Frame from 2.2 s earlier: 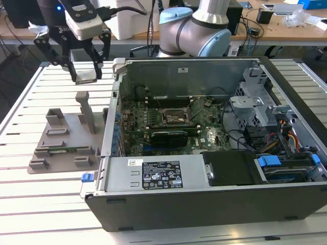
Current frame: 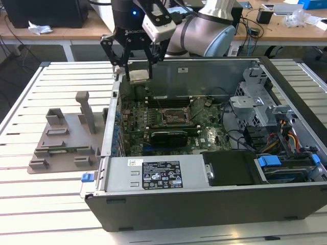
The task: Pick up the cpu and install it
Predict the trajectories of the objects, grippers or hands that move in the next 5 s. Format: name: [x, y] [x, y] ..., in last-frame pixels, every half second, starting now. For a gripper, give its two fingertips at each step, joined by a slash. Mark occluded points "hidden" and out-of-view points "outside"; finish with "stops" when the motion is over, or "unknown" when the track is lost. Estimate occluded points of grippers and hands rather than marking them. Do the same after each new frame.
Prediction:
square silver CPU chip: [139, 76] [146, 77] [154, 78] [159, 79] [164, 81] [167, 82] [172, 84] [175, 86] [177, 88] [178, 90] [178, 92]
gripper: [149, 78]/[131, 80] [157, 78]/[139, 80] [164, 79]/[145, 81] [168, 81]/[150, 83] [172, 82]/[155, 84] [176, 83]/[158, 85] [179, 85]/[162, 87] [182, 87]/[165, 89] [185, 89]/[168, 91] [186, 92]/[170, 94] [186, 94]/[170, 95]

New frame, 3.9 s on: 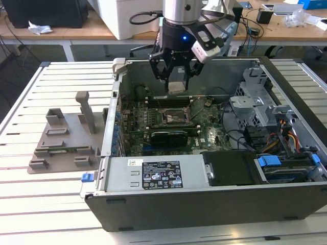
square silver CPU chip: [177, 88] [177, 89] [178, 91] [179, 93] stops
gripper: [184, 89]/[168, 91] [186, 92]/[170, 93] [186, 94]/[170, 95] stops

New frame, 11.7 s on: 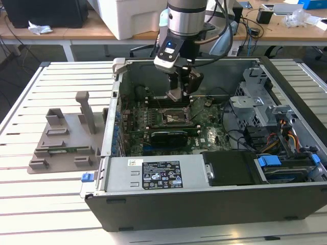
square silver CPU chip: [176, 94] [175, 94] [175, 94] [175, 94] [175, 94] [175, 94] [175, 94] [175, 95] [176, 97] [176, 99] [176, 101]
gripper: [183, 101]/[174, 91] [182, 101]/[174, 91] [182, 101]/[175, 91] [181, 101]/[175, 91] [180, 101]/[176, 91] [180, 101]/[177, 91] [180, 101]/[177, 91] [179, 103]/[177, 93] [180, 106]/[177, 95] [179, 108]/[177, 98] [179, 110]/[177, 99]

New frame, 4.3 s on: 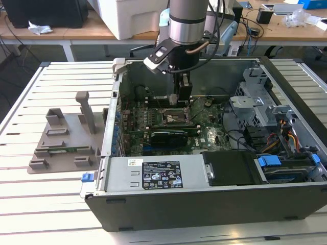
square silver CPU chip: [176, 99] [176, 101] [176, 103] [176, 105] [175, 107] [175, 109] [175, 111] [174, 113] [174, 114] stops
gripper: [180, 107]/[177, 97] [179, 109]/[177, 99] [179, 111]/[177, 101] [179, 113]/[177, 102] [177, 117]/[176, 106] [177, 119]/[175, 108] [176, 118]/[175, 108] [175, 120]/[174, 110] stops

